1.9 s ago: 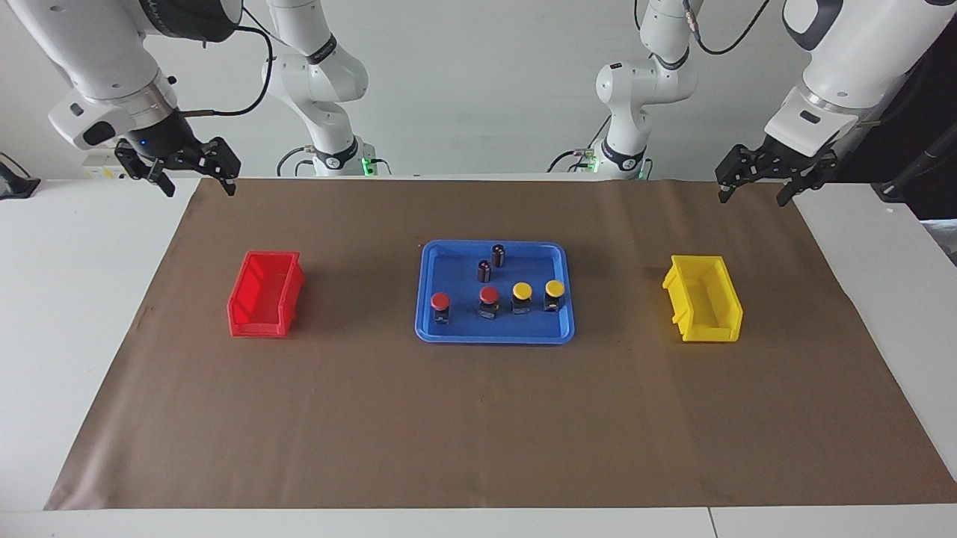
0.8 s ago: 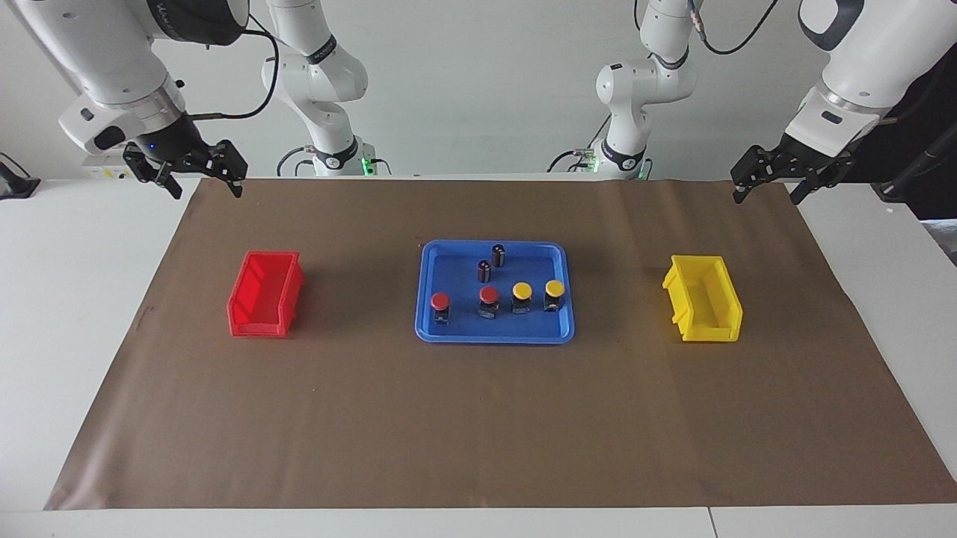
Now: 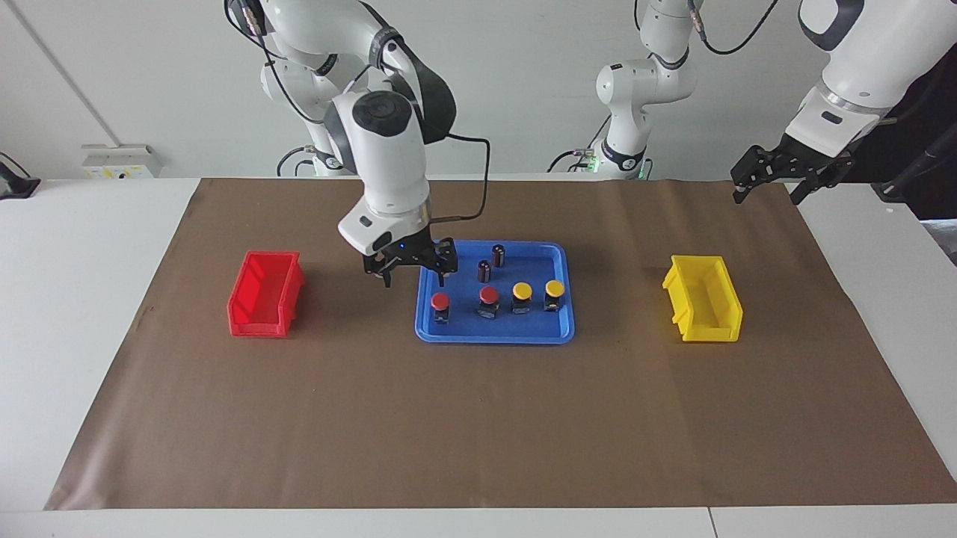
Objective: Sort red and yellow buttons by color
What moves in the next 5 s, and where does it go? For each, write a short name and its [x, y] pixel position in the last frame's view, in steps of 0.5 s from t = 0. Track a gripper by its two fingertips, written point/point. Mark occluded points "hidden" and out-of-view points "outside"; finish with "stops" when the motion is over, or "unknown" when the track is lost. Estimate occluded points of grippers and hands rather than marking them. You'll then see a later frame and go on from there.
red push button: [440, 308] [440, 308] [440, 308] [436, 306] [335, 283] [259, 268] [265, 273] [271, 273] stops
yellow push button: [553, 296] [553, 296] [553, 296] [553, 296] [553, 296] [553, 296] [553, 296] [553, 296] [570, 288] [595, 275] [664, 278]
robot's left gripper: [740, 199]/[794, 200] [740, 199]/[794, 200] [740, 199]/[794, 200] [740, 199]/[794, 200] [740, 199]/[794, 200] [701, 215]/[751, 213] [564, 266]/[602, 263] [543, 291]/[575, 287] [547, 292]/[563, 290] [583, 270]/[601, 267] [698, 273]/[718, 273]
robot's right gripper: [389, 284]/[438, 283] [417, 306]/[461, 306] [423, 306]/[459, 305] [427, 308]/[446, 308] [314, 269]/[337, 267] [246, 268]/[266, 264] [252, 274]/[271, 270] [260, 274]/[279, 270] [242, 268]/[275, 260] [275, 258]/[323, 249] [435, 268]/[483, 267]

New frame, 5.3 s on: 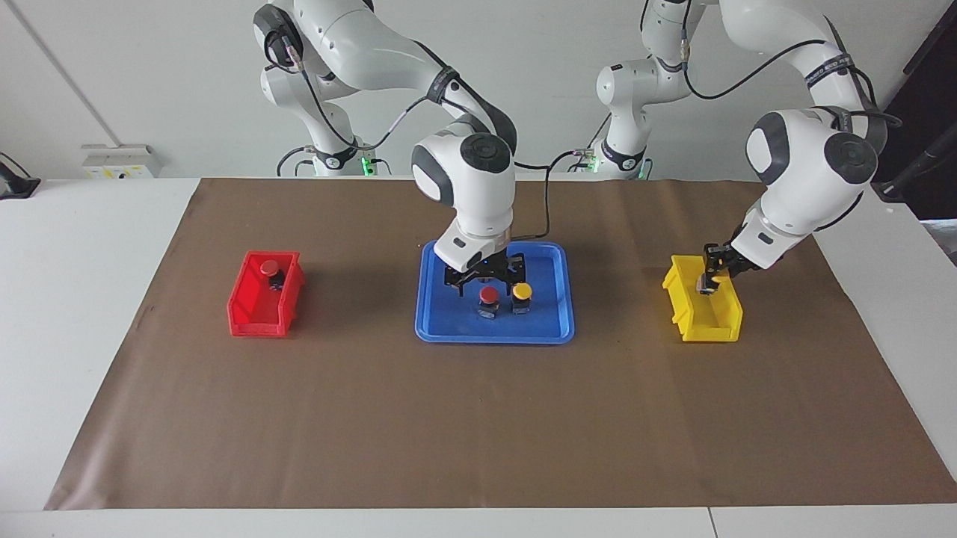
red push button: [489, 302] [489, 302] [486, 302] [445, 298] [343, 294] [247, 292] [262, 297] stops
yellow push button: [522, 297] [522, 297] [522, 297] [522, 297] [522, 297] [522, 297] [522, 297] [535, 301] [650, 306] [731, 308] [715, 306]
robot's left gripper: [713, 274]/[732, 274] [703, 276]/[721, 276] [693, 278]/[720, 278] [717, 255]/[763, 255] [558, 275]/[600, 271] [510, 293]/[548, 287] [512, 296]/[541, 291] [526, 298]/[544, 294] [685, 299]/[705, 297] [728, 308]/[747, 307] [712, 301]/[730, 300]
robot's right gripper: [462, 293]/[506, 292] [468, 301]/[503, 299] [474, 301]/[497, 300] [449, 300]/[468, 299] [267, 270]/[290, 266] [230, 293]/[251, 288] [250, 300]/[269, 295] [255, 302]/[274, 297] [252, 301]/[273, 295] [223, 290]/[269, 279] [174, 222]/[231, 213]

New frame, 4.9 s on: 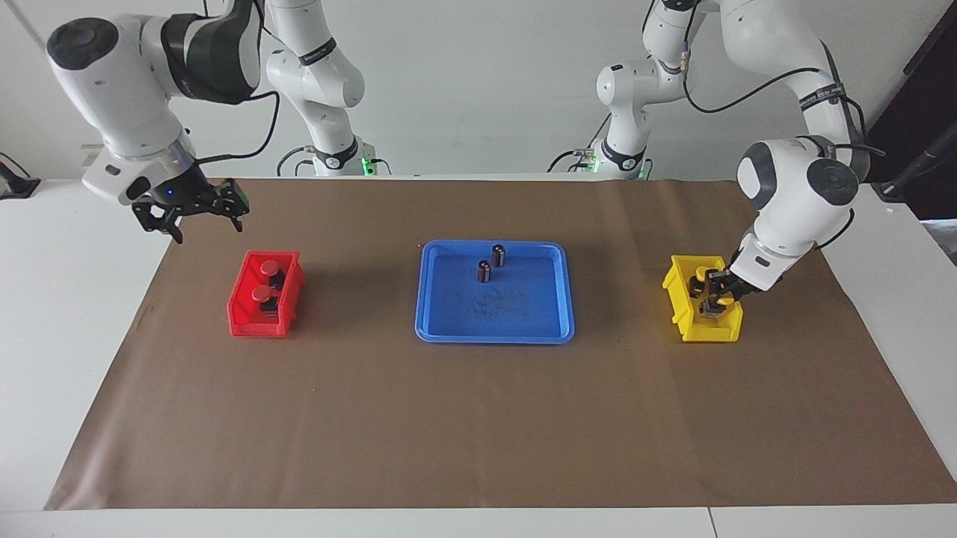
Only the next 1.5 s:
robot's left gripper: [714, 300]/[732, 299] [705, 305]/[724, 304] [717, 284]/[762, 282] [738, 234]/[790, 234]
robot's right gripper: [181, 239]/[236, 229] [163, 199]/[222, 194] [166, 191]/[225, 189] [169, 189]/[227, 188]

